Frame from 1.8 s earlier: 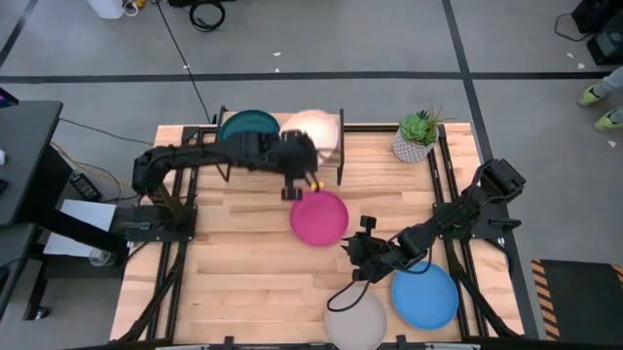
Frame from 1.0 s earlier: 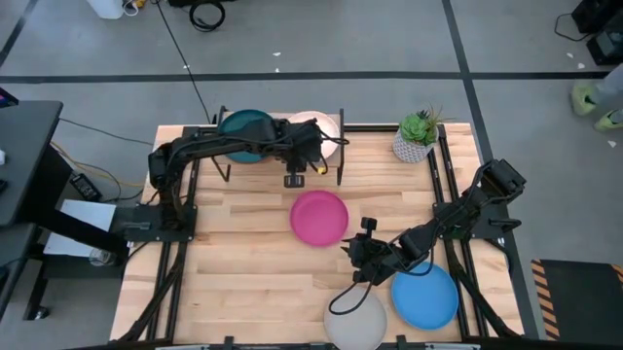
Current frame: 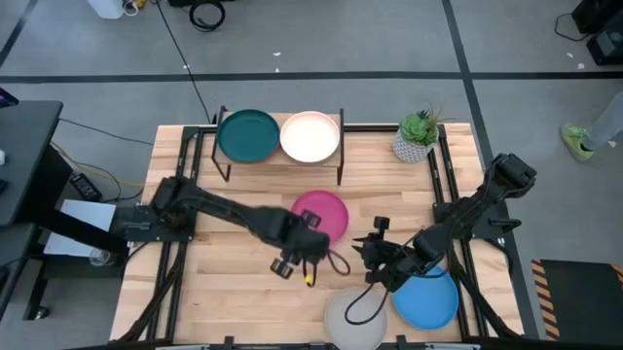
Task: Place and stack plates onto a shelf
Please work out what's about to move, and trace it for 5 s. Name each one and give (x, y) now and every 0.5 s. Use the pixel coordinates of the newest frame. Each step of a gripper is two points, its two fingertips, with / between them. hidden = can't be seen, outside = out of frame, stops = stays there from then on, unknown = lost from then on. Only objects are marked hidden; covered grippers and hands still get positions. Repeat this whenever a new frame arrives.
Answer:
magenta plate: (319, 218) (319, 218) (319, 218) (314, 214) (309, 206) (275, 164) (249, 132) stops
robot's left gripper: (307, 242)/(302, 251) (319, 241)/(315, 250) (325, 242)/(322, 251) (315, 237)/(314, 244) (307, 239)/(306, 241) (256, 181)/(257, 182) (256, 157)/(256, 158) (260, 151)/(262, 157) (300, 201)/(298, 212) (301, 257)/(297, 267) (300, 257)/(296, 266)
robot's right gripper: (353, 245)/(353, 239) (357, 243)/(358, 237) (365, 242)/(367, 237) (364, 242)/(366, 237) (364, 241)/(365, 236) (359, 241)/(360, 236) (355, 242)/(356, 237) (354, 240)/(355, 235) (355, 243)/(356, 237) (360, 262)/(359, 257) (395, 261)/(394, 256)

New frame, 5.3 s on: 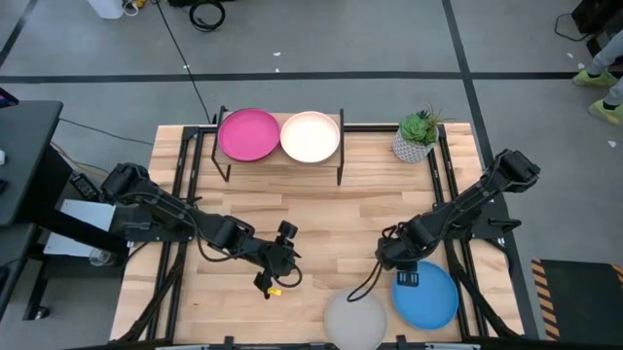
blue plate: (424, 296) (424, 295) (419, 290) (401, 276) (375, 258) (361, 255) (353, 253) (345, 252) (345, 250) (328, 235) (275, 169)
robot's left gripper: (301, 257)/(297, 266) (300, 256)/(296, 266) (300, 256)/(296, 266) (300, 261)/(295, 270) (316, 260)/(309, 270) (333, 257)/(326, 259) (337, 256)/(329, 257) (335, 252)/(332, 253) (334, 256)/(332, 256) (322, 249)/(320, 250) (267, 176)/(267, 180)
robot's right gripper: (404, 267)/(404, 260) (407, 274)/(406, 266) (407, 264)/(407, 263) (403, 249)/(403, 249) (388, 233)/(388, 233) (374, 232)/(374, 231) (368, 232)/(368, 231) (358, 230)/(359, 229) (360, 226)/(361, 221) (367, 191)/(370, 184) (362, 185)/(366, 176)

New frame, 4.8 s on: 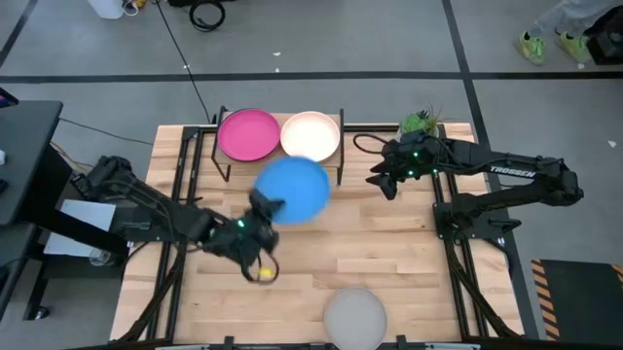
blue plate: (291, 190) (254, 142) (249, 136) stops
gray plate: (355, 320) (355, 320) (355, 320) (355, 320) (355, 320) (355, 320) (355, 320) (355, 320) (355, 320) (356, 316) (355, 305)
robot's left gripper: (287, 201)/(286, 205) (253, 151)/(253, 155) (254, 141)/(255, 150) (264, 139)/(267, 153) (272, 152)/(274, 166) (307, 240)/(302, 251) (322, 285)/(314, 292) (330, 302)/(320, 306) (332, 312)/(322, 314) (330, 311)/(323, 312) (324, 309)/(324, 309)
robot's right gripper: (366, 181)/(370, 172) (356, 192)/(358, 182) (357, 195)/(358, 184) (357, 195)/(358, 184) (357, 197)/(358, 186) (357, 197)/(358, 186) (352, 200)/(354, 190) stops

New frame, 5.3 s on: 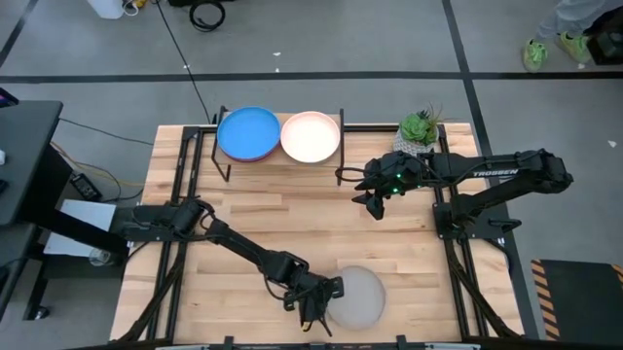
gray plate: (354, 297) (354, 297) (353, 296) (350, 282) (330, 242) (325, 181) (319, 154) (313, 136) stops
robot's left gripper: (326, 305)/(326, 305) (326, 300)/(326, 300) (331, 298)/(322, 302) (327, 296)/(326, 297) (312, 265)/(311, 266) (311, 209)/(311, 210) (317, 165)/(317, 166) (313, 153)/(313, 157) (316, 153)/(315, 165) (311, 198)/(309, 207) (284, 214)/(283, 219)
robot's right gripper: (352, 200)/(355, 190) (354, 200)/(356, 190) (352, 200)/(355, 190) (353, 200)/(355, 190) (362, 215)/(365, 204) (363, 229)/(366, 217) (364, 237)/(366, 226) (358, 242)/(360, 229) (358, 244)/(359, 232) (362, 242)/(363, 229) (370, 221)/(370, 211)

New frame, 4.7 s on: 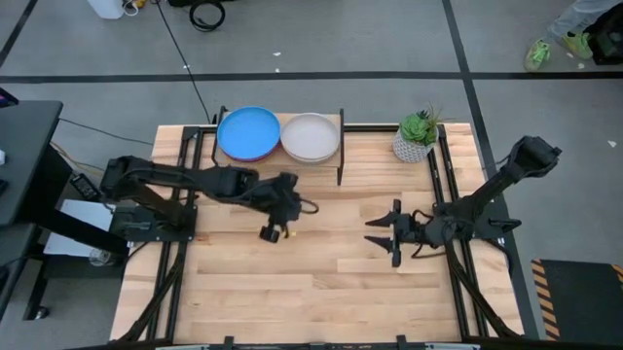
robot's left gripper: (301, 208)/(299, 215) (272, 215)/(271, 220) (261, 219)/(261, 224) (258, 221)/(258, 226) (252, 220)/(252, 225) (249, 236)/(247, 241) (247, 236)/(245, 241) (250, 231)/(249, 236) stops
robot's right gripper: (363, 237)/(364, 225) (375, 212)/(376, 203) (385, 203)/(386, 194) (387, 201)/(389, 193) (388, 202)/(389, 193) (393, 203)/(393, 194) (390, 194)/(392, 186) stops

